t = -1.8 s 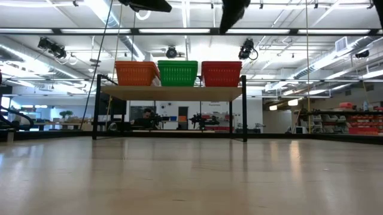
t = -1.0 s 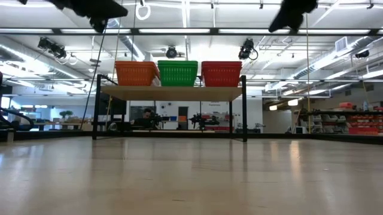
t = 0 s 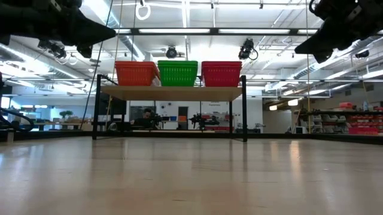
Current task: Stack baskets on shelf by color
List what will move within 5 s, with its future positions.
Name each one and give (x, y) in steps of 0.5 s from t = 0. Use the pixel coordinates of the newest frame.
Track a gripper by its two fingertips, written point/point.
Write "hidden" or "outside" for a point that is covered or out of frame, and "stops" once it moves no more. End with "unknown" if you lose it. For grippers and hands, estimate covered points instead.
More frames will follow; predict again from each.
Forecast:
robot's left gripper: (116, 33)/(116, 33) (112, 27)/(111, 27) (108, 16)/(108, 16) (108, 7)/(107, 6) (108, 7)/(107, 6) (110, 6)/(109, 5) (100, 11)/(100, 11) (92, 21)/(91, 20) (95, 36)/(95, 35) (97, 49)/(97, 49) (98, 47)/(97, 47)
robot's right gripper: (295, 51)/(295, 51) (302, 54)/(302, 54) (306, 45)/(305, 45) (306, 46)/(306, 46) (305, 45)/(305, 45) (305, 39)/(304, 39) (307, 45)/(306, 45) (308, 47)/(308, 47) (309, 44)/(309, 44) (315, 41)/(315, 41) (308, 46)/(308, 47)

